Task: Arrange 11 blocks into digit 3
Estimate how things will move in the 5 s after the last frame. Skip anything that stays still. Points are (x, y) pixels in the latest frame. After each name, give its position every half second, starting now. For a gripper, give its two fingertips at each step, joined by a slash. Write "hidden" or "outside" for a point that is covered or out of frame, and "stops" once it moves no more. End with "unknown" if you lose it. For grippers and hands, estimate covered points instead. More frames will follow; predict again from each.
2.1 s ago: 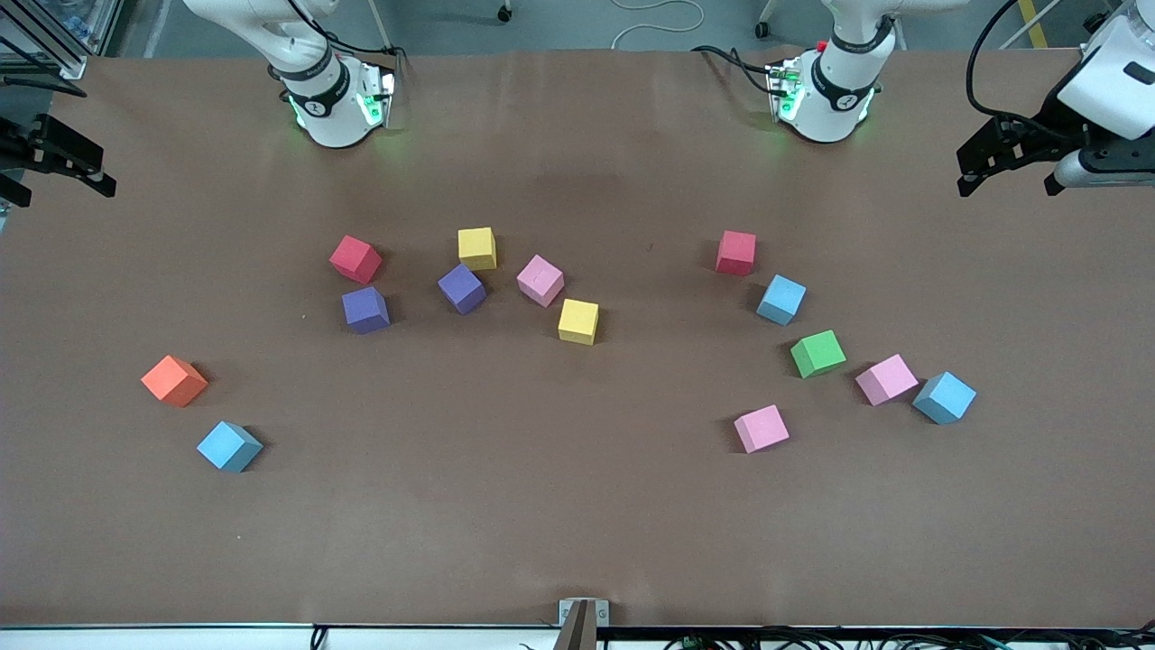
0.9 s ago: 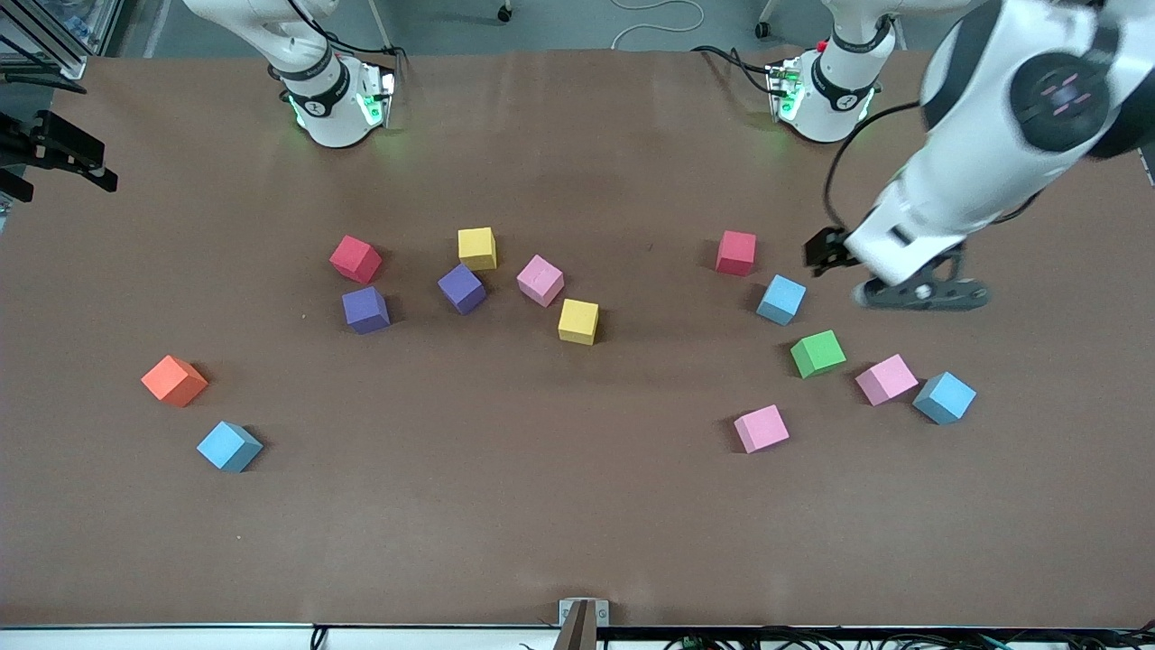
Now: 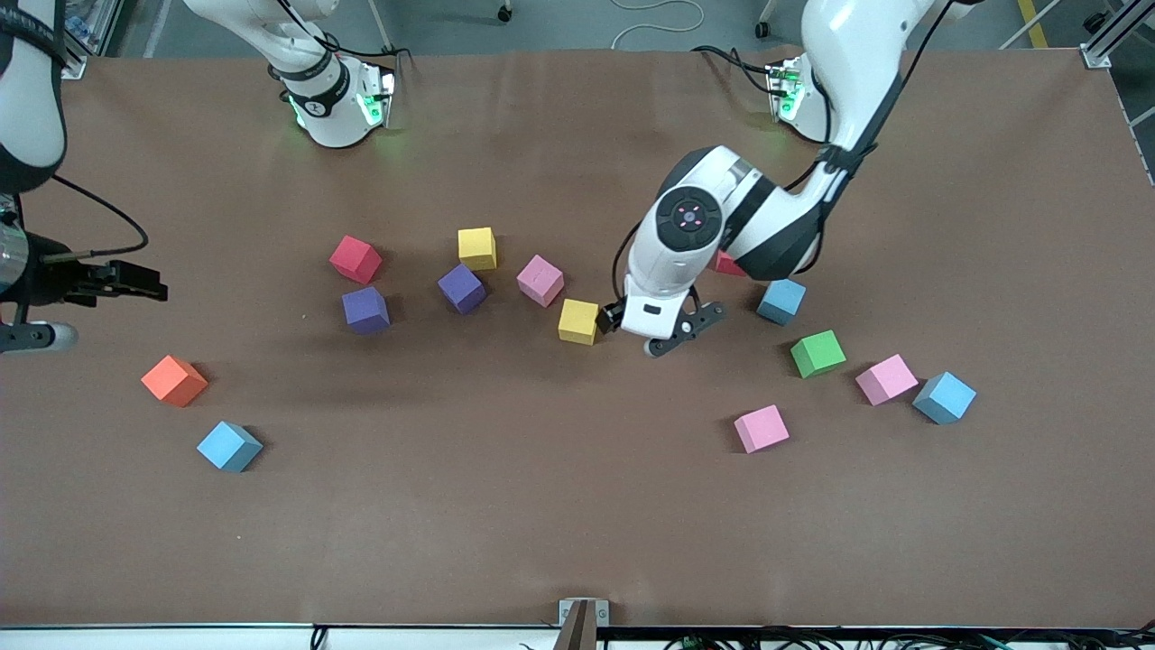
yellow cube: (577, 321) (577, 321) (577, 321) (577, 321) (577, 321) (577, 321) (577, 320) (587, 289) (595, 230) (597, 216) (592, 210)
robot's left gripper: (613, 326)/(657, 300) (597, 338)/(624, 299) (594, 335)/(615, 294) (584, 332)/(593, 287) (585, 336)/(588, 291) (583, 338)/(586, 294) (578, 336)/(584, 300) (576, 306)/(593, 285) (582, 230)/(607, 219) (581, 213)/(608, 211) (579, 213)/(605, 213)
robot's right gripper: (97, 299)/(163, 294) (130, 299)/(193, 308) (225, 309)/(281, 331) (315, 311)/(359, 342) (367, 306)/(401, 340) (423, 289)/(452, 321) (425, 290)/(453, 323) (439, 289)/(469, 322) (436, 292)/(465, 325) (424, 297)/(451, 332) (446, 291)/(478, 321)

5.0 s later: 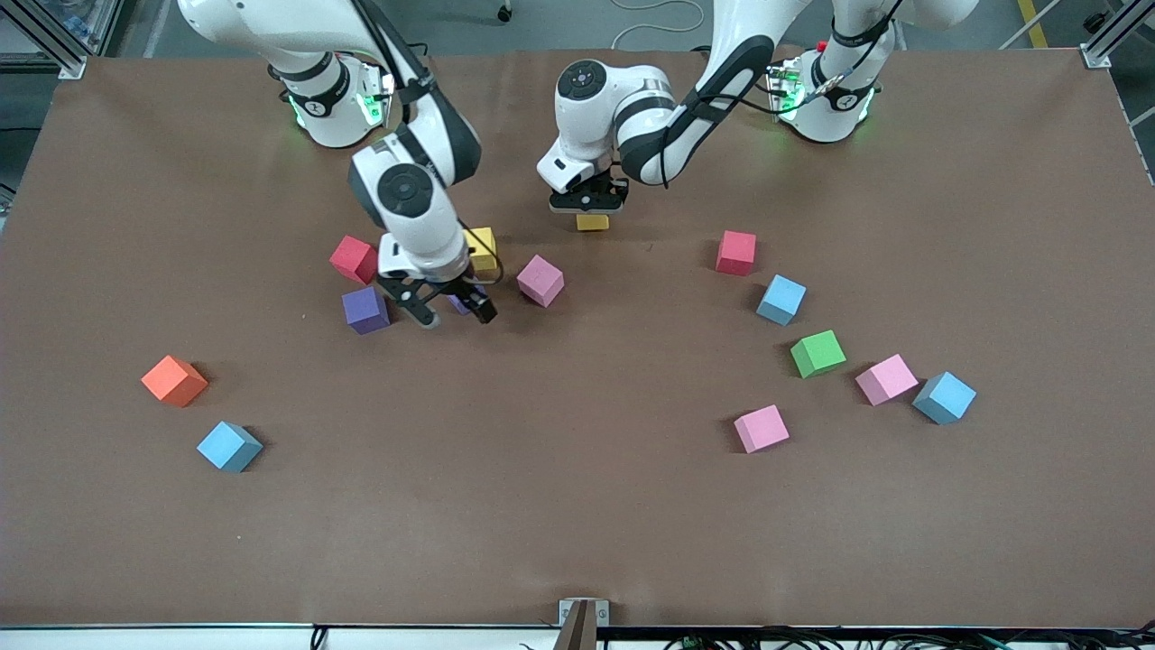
pink cube: (540, 280) (540, 280) (540, 280) (540, 280) (540, 280) (539, 281) (538, 282) (540, 282) (534, 263) (514, 239) (526, 228)
robot's left gripper: (579, 213)/(604, 213) (572, 210)/(597, 212) (573, 211)/(599, 213) (569, 212)/(612, 215) (597, 221)/(643, 219) (654, 261)/(702, 243) (719, 286)/(756, 254) (753, 291)/(776, 249) (747, 277)/(757, 233) (725, 264)/(734, 222) (725, 262)/(734, 223)
robot's right gripper: (449, 290)/(482, 319) (484, 288)/(521, 313) (488, 285)/(523, 312) (502, 279)/(535, 307) (513, 273)/(546, 299) (519, 268)/(552, 294) (525, 265)/(558, 290) (536, 269)/(554, 288) (530, 245)/(543, 270) (511, 223)/(517, 250) (528, 213)/(531, 240)

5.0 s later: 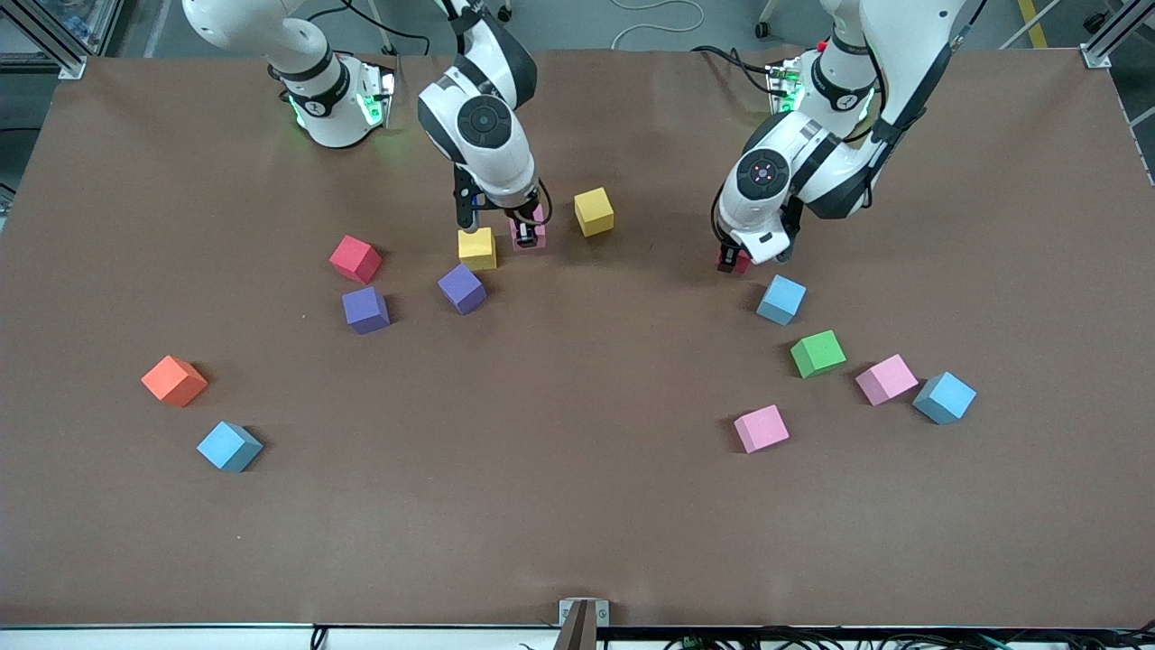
pink cube: (527, 227) (540, 223) (550, 219) stops
red cube: (734, 251) (720, 242) (688, 230) (659, 217) (638, 212) (633, 210) (626, 206) (626, 206) (623, 208) stops
robot's left gripper: (725, 262)/(734, 224) (722, 266)/(725, 240) (678, 245)/(676, 219) (651, 233)/(646, 208) (628, 225)/(623, 200) (624, 221)/(620, 196) (618, 218)/(615, 193) (617, 217)/(615, 193) (613, 223)/(611, 198) stops
robot's right gripper: (529, 212)/(532, 240) (541, 212)/(544, 238) (550, 203)/(553, 229) (556, 204)/(559, 229) stops

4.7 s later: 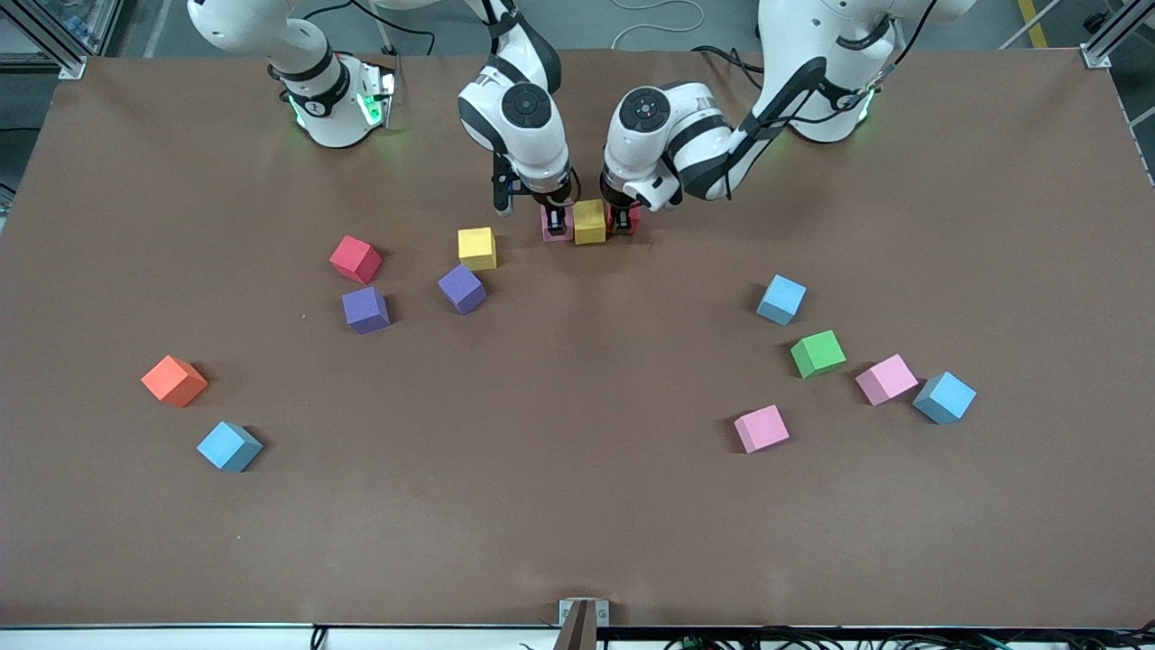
robot's left gripper: (614, 228)/(611, 203) (613, 233)/(610, 208) (614, 238)/(610, 213) (611, 240)/(608, 215) (611, 242)/(608, 217) (614, 249)/(610, 222) (612, 254)/(607, 213) (612, 243)/(609, 202) (607, 238)/(605, 197) (619, 241)/(616, 199) (629, 249)/(627, 204)
robot's right gripper: (559, 207)/(561, 231) (559, 207)/(561, 231) (558, 197)/(560, 236) (557, 197)/(560, 236) (557, 197)/(559, 236) (554, 188)/(558, 228) (533, 203)/(539, 245) (483, 242)/(494, 284) (447, 260)/(462, 301) (439, 266)/(455, 307) (435, 275)/(462, 310)

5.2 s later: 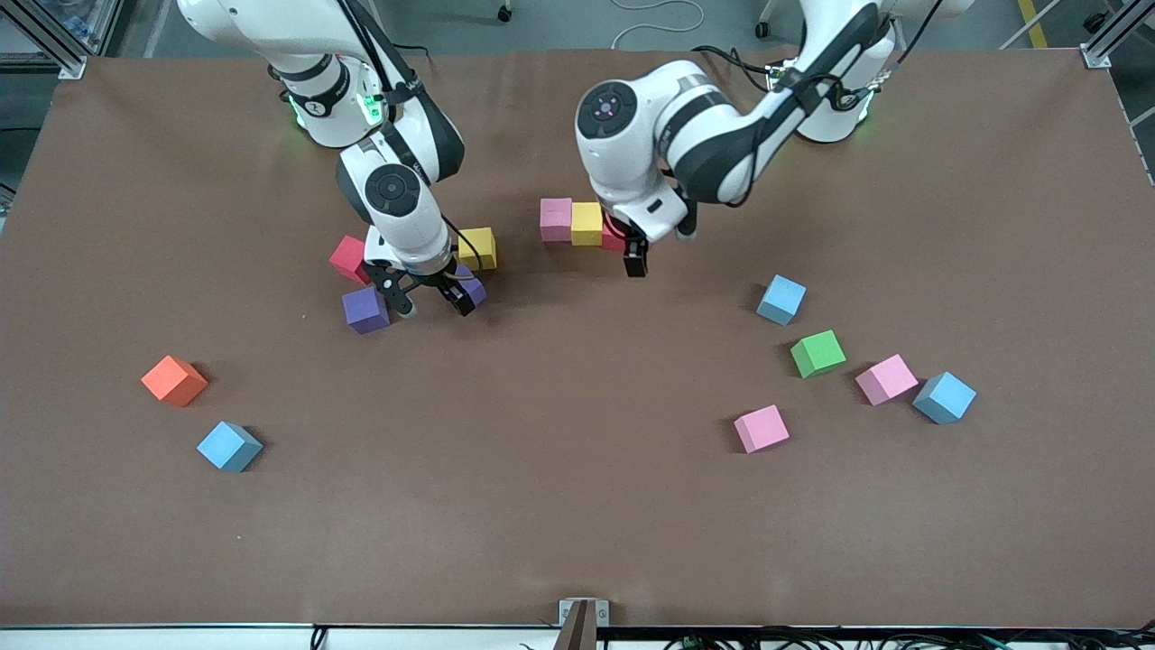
purple cube: (462, 289) (462, 289) (463, 288) (485, 282) (522, 270) (547, 262) (549, 260) (554, 258) stops
robot's left gripper: (641, 270)/(643, 222) (696, 330)/(716, 282) (787, 364)/(830, 321) (863, 353)/(926, 322) (964, 300)/(1041, 282) (990, 266)/(1067, 260) (990, 241)/(1068, 235) (984, 242)/(1061, 236) stops
robot's right gripper: (434, 278)/(462, 310) (433, 277)/(463, 307) (440, 280)/(466, 303) (470, 282)/(493, 293) (510, 273)/(536, 279) (538, 267)/(565, 270) (538, 267)/(564, 269) (540, 264)/(565, 265) stops

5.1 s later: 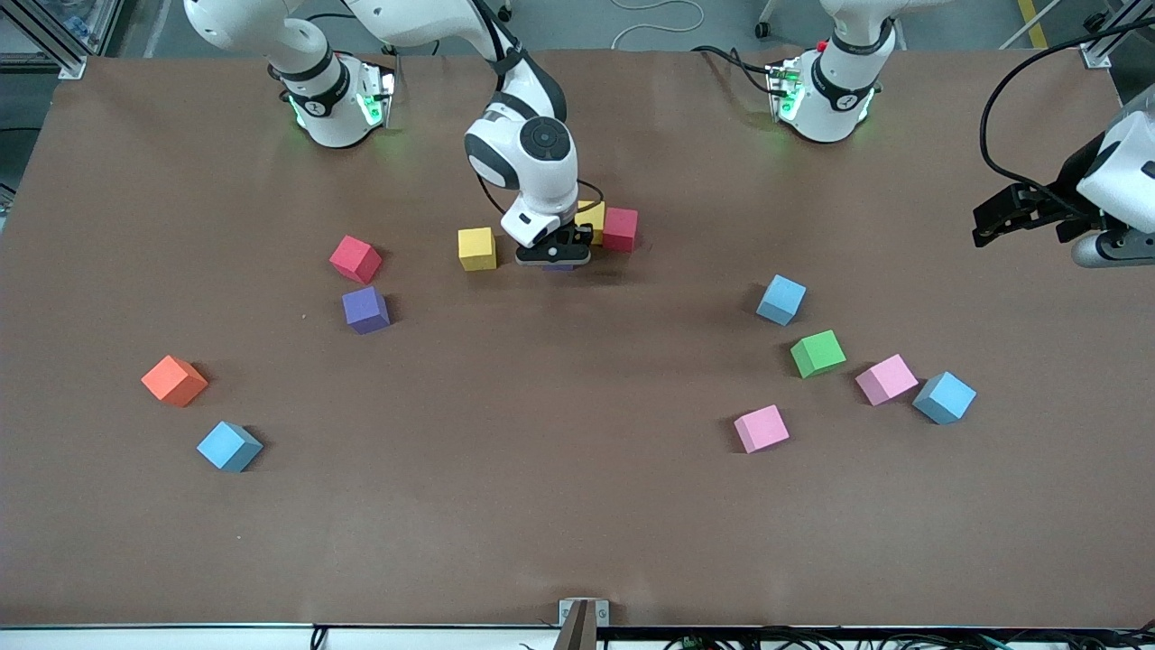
robot's right gripper: (544, 257)/(569, 256) (543, 256)/(569, 255) (543, 256)/(569, 255) (532, 254)/(576, 251) (527, 259)/(573, 258) (470, 253)/(518, 257) (446, 246)/(492, 250) (447, 246)/(491, 249) (448, 246)/(492, 249) (459, 249)/(494, 251) (472, 257)/(501, 257)

